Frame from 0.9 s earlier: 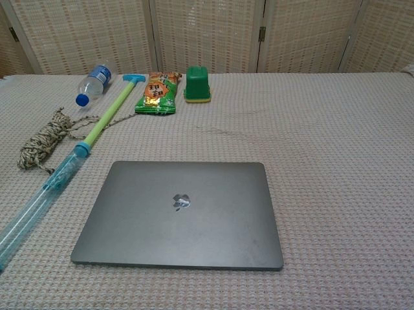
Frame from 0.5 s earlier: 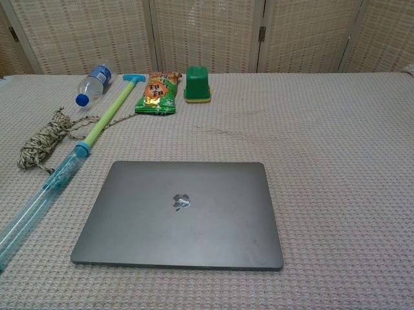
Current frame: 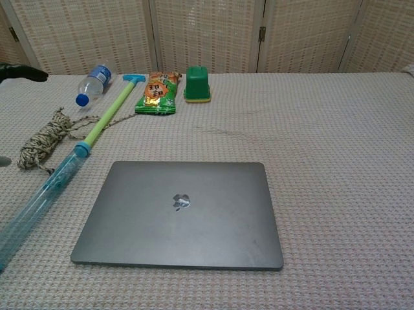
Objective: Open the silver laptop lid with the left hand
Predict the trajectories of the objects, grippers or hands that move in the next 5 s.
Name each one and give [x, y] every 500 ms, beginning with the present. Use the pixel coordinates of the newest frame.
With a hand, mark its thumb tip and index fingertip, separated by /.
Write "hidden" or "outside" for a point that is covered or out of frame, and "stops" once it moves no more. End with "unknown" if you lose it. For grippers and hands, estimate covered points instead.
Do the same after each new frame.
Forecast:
silver laptop: [182, 216] [182, 216] [182, 216] [182, 216] [182, 214] [183, 206] [181, 193] [183, 179] [186, 172] [189, 166] [187, 164]
left robot hand: [10, 161]/[47, 79] [101, 221]/[166, 146] [157, 267]/[231, 195] [182, 272]/[250, 206] [181, 272]/[243, 209] [182, 255]/[233, 203] [173, 223]/[217, 181] [171, 179]/[209, 139] [186, 141]/[220, 100] [190, 127]/[224, 87] [187, 124]/[221, 85]
right robot hand: outside outside outside outside outside outside outside outside [401, 182]/[354, 154] [332, 209]/[272, 192] [270, 201]/[223, 189]

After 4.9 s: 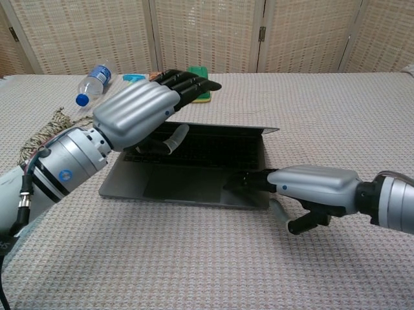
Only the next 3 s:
silver laptop: [187, 165] [186, 159] [188, 142] [186, 125] [186, 119] [186, 114] [186, 114]
left robot hand: [187, 126]/[221, 87] [186, 117]/[220, 79] [181, 85]/[210, 47] [165, 61]/[186, 23] [142, 50]/[155, 13] [119, 41]/[127, 4] [102, 43]/[113, 1]
right robot hand: [272, 200]/[224, 188] [263, 206]/[218, 196] [258, 201]/[215, 192] [255, 196]/[213, 189] [255, 193]/[213, 185] [257, 187]/[215, 177] [267, 169]/[223, 153]

